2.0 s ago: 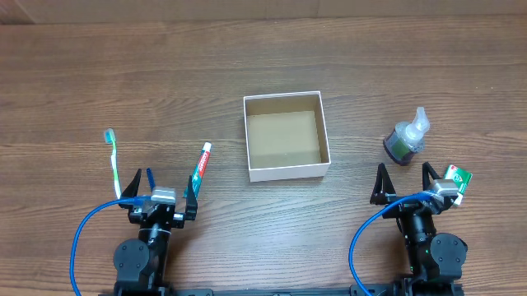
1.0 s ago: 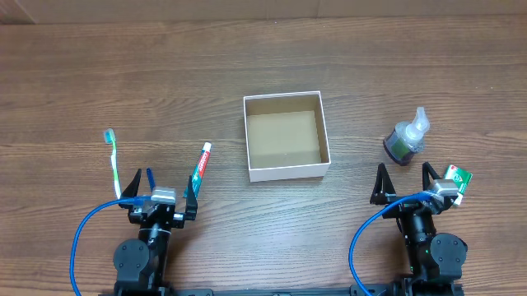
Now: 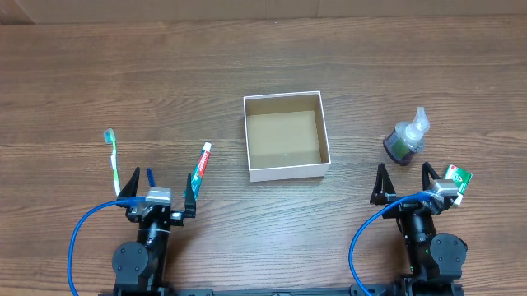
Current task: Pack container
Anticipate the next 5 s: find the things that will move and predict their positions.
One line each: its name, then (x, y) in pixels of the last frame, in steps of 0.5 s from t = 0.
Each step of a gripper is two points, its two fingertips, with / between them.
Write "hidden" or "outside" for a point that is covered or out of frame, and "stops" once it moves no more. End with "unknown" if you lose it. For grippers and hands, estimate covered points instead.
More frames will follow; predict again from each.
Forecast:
robot's left gripper: (141, 169)/(188, 174) (124, 167)/(176, 170) (124, 162)/(176, 164) (135, 160)/(184, 162) (138, 159)/(185, 161) (138, 158)/(186, 160) (138, 158)/(186, 160) (138, 158)/(186, 159) (138, 157)/(186, 158) stops
robot's right gripper: (381, 166)/(423, 165) (388, 163)/(432, 165) (383, 137)/(427, 141) (367, 131)/(367, 131) (344, 139)/(344, 139) (324, 141)/(324, 141) (320, 140)/(320, 140) (351, 94)/(377, 93) (411, 115)/(456, 124) (398, 130)/(439, 135) (387, 138)/(426, 141)

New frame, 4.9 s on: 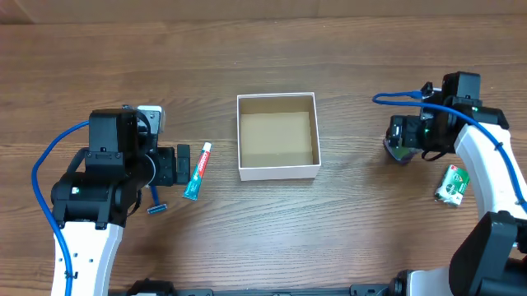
clear pump bottle: (406, 138) (406, 138) (406, 138) (406, 137) (406, 137) (407, 143) (358, 100) hidden hidden (264, 116) (264, 116)
robot's right gripper: (388, 137)/(427, 140) (394, 138)/(421, 140) (399, 138)/(417, 140) (395, 136)/(421, 137) (399, 135)/(417, 136) (400, 139)/(417, 141) (354, 101)/(374, 96) (268, 103)/(286, 98) (262, 106)/(278, 103) (261, 110)/(278, 107) (250, 118)/(287, 111)

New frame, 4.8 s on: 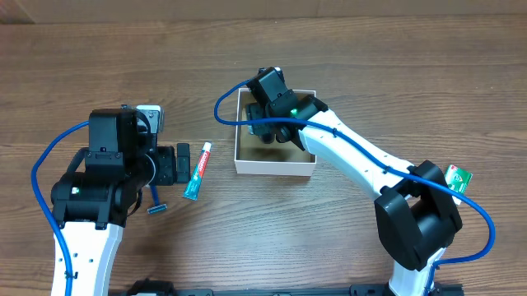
green soap packet: (454, 185) (454, 185) (454, 185) (454, 185) (454, 185) (453, 184) (448, 183) (409, 149) (335, 110) (295, 117) (291, 125)
robot's right gripper: (255, 116)/(281, 111) (270, 112)/(311, 106) (464, 117)/(494, 155) (450, 168)/(480, 198) (437, 175)/(467, 202) (440, 176)/(464, 198) (441, 176)/(456, 190) (437, 138)/(452, 150) (293, 108)/(313, 103) (287, 118)/(305, 116) (298, 110)/(331, 109)

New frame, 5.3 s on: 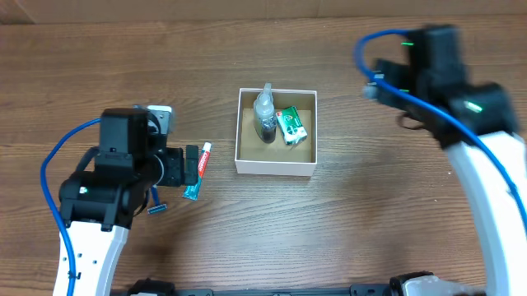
toothpaste tube: (198, 172) (198, 172) (198, 172) (198, 172) (206, 158) (226, 124) hidden (283, 154) stops
robot's left gripper: (149, 153)/(195, 156) (176, 148)/(216, 153) (189, 157)/(224, 162) (189, 159)/(222, 164) (201, 165)/(205, 165) (211, 123)/(211, 123) (290, 132)/(290, 132) (264, 116)/(286, 140) (124, 164)/(159, 145) (147, 186)/(179, 169) (156, 185)/(170, 178)
robot's right gripper: (375, 81)/(418, 92) (412, 127)/(455, 149) (402, 136)/(447, 156) stops

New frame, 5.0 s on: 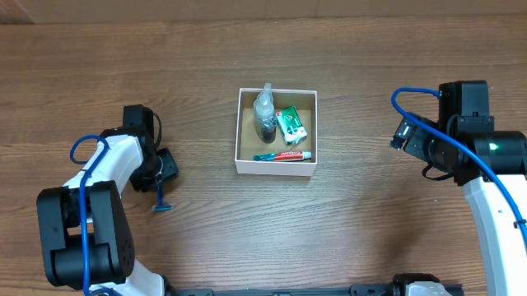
blue razor: (161, 190) (176, 171) hidden hidden (283, 150) (283, 150) (283, 150) (283, 150) (283, 150) (283, 150) hidden
green and white toothbrush: hidden (114, 163) (114, 163) (114, 163) hidden (114, 163) (114, 163) (122, 160) (124, 162) (245, 107) (286, 126)
robot's left gripper: (156, 185)/(170, 178) (163, 183)/(164, 182) (252, 115)/(252, 115) (272, 118)/(281, 127) (194, 106)/(221, 109) (94, 164)/(120, 145) (109, 169)/(134, 154) (121, 164)/(127, 160) (128, 163)/(128, 163) (246, 112)/(246, 112) (280, 126)/(280, 126)

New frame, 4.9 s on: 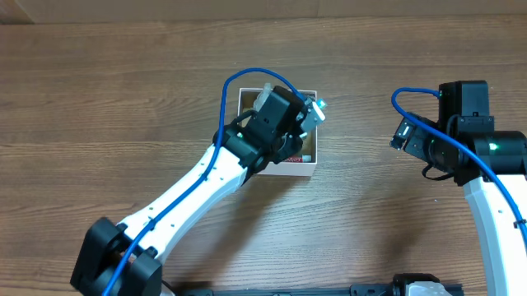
green and white toothbrush: (288, 122) (277, 146) stops
robot's left gripper: (285, 126)/(285, 127) (265, 123)/(278, 138) (149, 95)/(199, 95) (127, 106)/(175, 99) (110, 160)/(162, 152) (114, 212)/(163, 202) (117, 226)/(165, 215) (117, 226)/(165, 215) (117, 226)/(165, 215) (117, 226)/(165, 215) (120, 222)/(167, 212)
robot's right gripper: (402, 137)/(447, 156) (402, 137)/(447, 156) (391, 102)/(435, 113) (376, 107)/(418, 113) (402, 151)/(449, 161) (406, 166)/(452, 176) (401, 186)/(447, 197) (382, 175)/(426, 173) (375, 167)/(418, 164) stops

